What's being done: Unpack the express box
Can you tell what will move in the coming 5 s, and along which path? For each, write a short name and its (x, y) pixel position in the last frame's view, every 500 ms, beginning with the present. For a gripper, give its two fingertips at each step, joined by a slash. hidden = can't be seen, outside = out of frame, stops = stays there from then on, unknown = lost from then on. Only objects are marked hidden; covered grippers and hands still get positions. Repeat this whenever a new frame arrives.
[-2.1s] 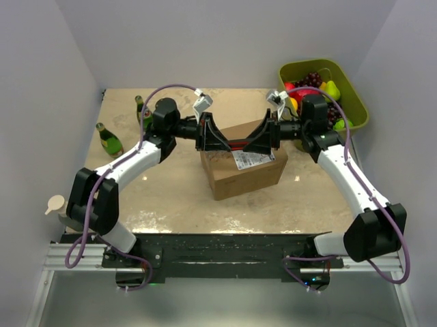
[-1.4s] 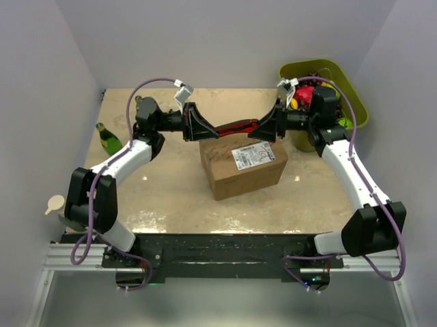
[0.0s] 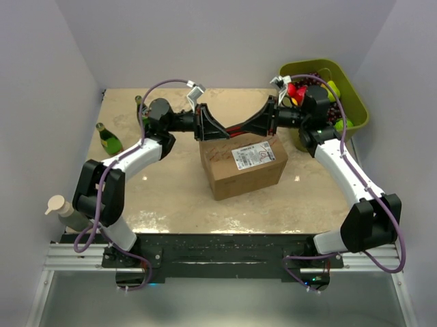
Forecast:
cardboard box: (243, 159) (243, 159) (243, 159) (239, 157) (231, 153) stops
red and black utility knife: (237, 129) (268, 112) (301, 102) (313, 111) (305, 121) (296, 131) (291, 131) (289, 130) (290, 129) (290, 131) (290, 134)
robot's left gripper: (231, 134)/(230, 135) (225, 123)/(230, 135) (241, 133)/(247, 157) (251, 156)/(248, 180) (218, 152)/(216, 177) (242, 134)/(248, 159) (244, 145)/(248, 169) stops
robot's right gripper: (240, 128)/(241, 126) (256, 121)/(258, 118) (303, 99)/(306, 98) (313, 107)/(317, 107) (307, 118)/(310, 118) (298, 129)/(301, 130) (292, 127)/(294, 128) (291, 126)/(293, 128) (291, 126)/(294, 127) (290, 129)/(293, 131) (290, 133)/(293, 134)

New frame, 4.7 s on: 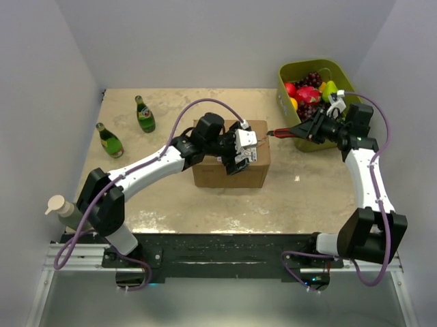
red and black utility knife: (290, 132) (290, 138) (286, 150) (283, 156) (287, 156) (290, 157) (290, 152) (290, 151) (290, 151) (290, 146) (288, 149)
robot's left gripper: (244, 144)/(249, 168) (245, 143)/(250, 166) (246, 142)/(253, 163) (248, 140)/(255, 161) (248, 142)/(255, 163) stops
robot's right gripper: (290, 130)/(293, 132) (290, 135)/(293, 136) (281, 157)/(283, 158) (280, 158)/(282, 160) (286, 161)/(289, 163) (287, 160)/(289, 162) (287, 154)/(289, 156) (286, 153)/(288, 155) (286, 154)/(288, 156) (287, 149)/(289, 150) (284, 154)/(286, 155)

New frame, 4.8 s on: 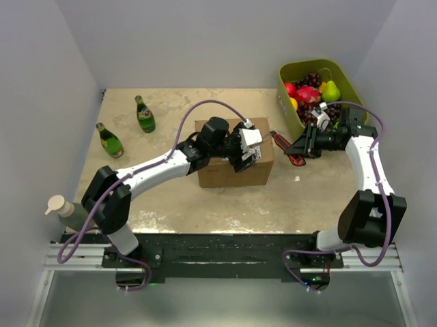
cardboard box: (235, 152) (235, 152) (235, 152) (235, 152) (235, 152) (234, 149) (226, 139) (220, 133) stops
red and black utility knife: (288, 149) (287, 150) (287, 147) (286, 148) (286, 149) (284, 149) (280, 151) (279, 140) (276, 136) (271, 139) (270, 141)
robot's left gripper: (250, 144)/(256, 164) (250, 144)/(257, 165) (251, 144)/(257, 165) (251, 144)/(257, 165) (251, 144)/(257, 165) (251, 139)/(257, 160) (242, 137)/(240, 156) (229, 136)/(225, 152) stops
robot's right gripper: (285, 152)/(287, 154) (283, 154)/(286, 155) (284, 150)/(286, 151) (282, 153)/(284, 154) (282, 154)/(284, 155) (281, 154)/(283, 155) (276, 157)/(278, 158) (277, 143)/(279, 145) (272, 141)/(274, 143) (267, 143)/(268, 145) (266, 146)/(268, 148)

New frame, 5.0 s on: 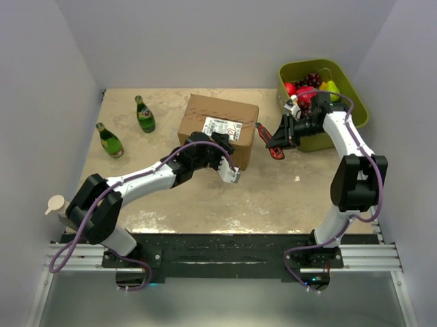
red and black utility knife: (270, 141) (269, 148) (267, 155) (271, 150) (286, 122) (281, 151) (277, 168) (278, 177) (276, 186) stops
robot's left gripper: (226, 137)/(222, 151) (226, 137)/(222, 151) (227, 137)/(222, 150) (227, 135)/(223, 152) (235, 125)/(242, 150) (220, 142)/(226, 167) (199, 153)/(209, 175) (201, 162)/(209, 184) (211, 177)/(217, 198) (225, 189)/(233, 209) (260, 186)/(273, 203)
robot's right gripper: (266, 146)/(268, 148) (265, 149)/(268, 150) (261, 160)/(263, 161) (265, 172)/(268, 173) (281, 125)/(285, 124) (281, 153)/(285, 151) (275, 180)/(278, 177) (274, 176)/(279, 176) (270, 190)/(274, 192) (259, 181)/(275, 189) (270, 165)/(285, 174)

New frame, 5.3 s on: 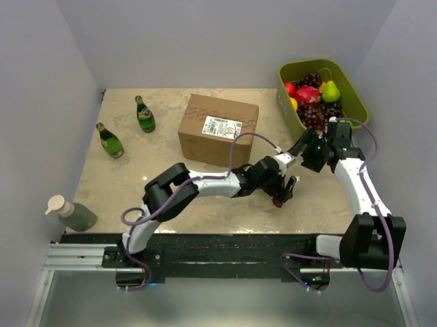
red and black utility knife: (280, 189) (280, 190) (276, 193) (269, 198) (269, 198) (268, 197) (264, 192) (256, 183) stops
robot's left gripper: (276, 183)/(292, 196) (278, 189)/(285, 194) (261, 191)/(263, 196) (248, 196)/(247, 202) (237, 183)/(238, 198) (226, 174)/(229, 191) (237, 182)/(235, 207) (250, 177)/(247, 201) (256, 181)/(250, 199) (260, 182)/(257, 191) (257, 182)/(255, 187)
robot's right gripper: (286, 152)/(300, 163) (288, 155)/(302, 164) (285, 156)/(299, 159) (290, 206)/(291, 186) (281, 211)/(275, 194) (274, 200)/(268, 187) (272, 194)/(269, 189) (263, 188)/(261, 182) (261, 189)/(259, 184) stops

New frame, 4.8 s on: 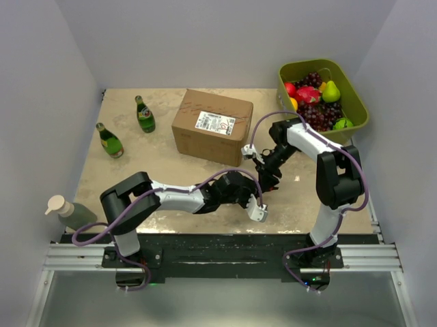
cardboard box: (212, 127) (212, 127) (212, 127) (212, 127) (212, 127) (212, 127) (212, 131) (215, 147) (217, 157) (217, 148) (218, 134)
red and black utility knife: (257, 186) (254, 185) (246, 183) (212, 121) (186, 83) (176, 76) (148, 66) (136, 80) (152, 114) (162, 138) (160, 141)
robot's left gripper: (258, 182)/(255, 189) (258, 181)/(256, 186) (246, 182)/(245, 187) (217, 107)/(218, 112) (185, 85)/(188, 88) (187, 84)/(191, 85) (133, 44)/(139, 46) (137, 82)/(143, 84) (165, 131)/(169, 133) (164, 137)/(168, 139) (168, 141)/(171, 143)
robot's right gripper: (260, 191)/(259, 186) (261, 190)/(259, 186) (275, 129)/(279, 115) (260, 118)/(276, 106) (234, 107)/(251, 100) (222, 92)/(241, 81) (179, 98)/(196, 86) (176, 139)/(177, 128) (209, 125)/(211, 101) (226, 185)/(215, 161) (206, 159)/(214, 137)

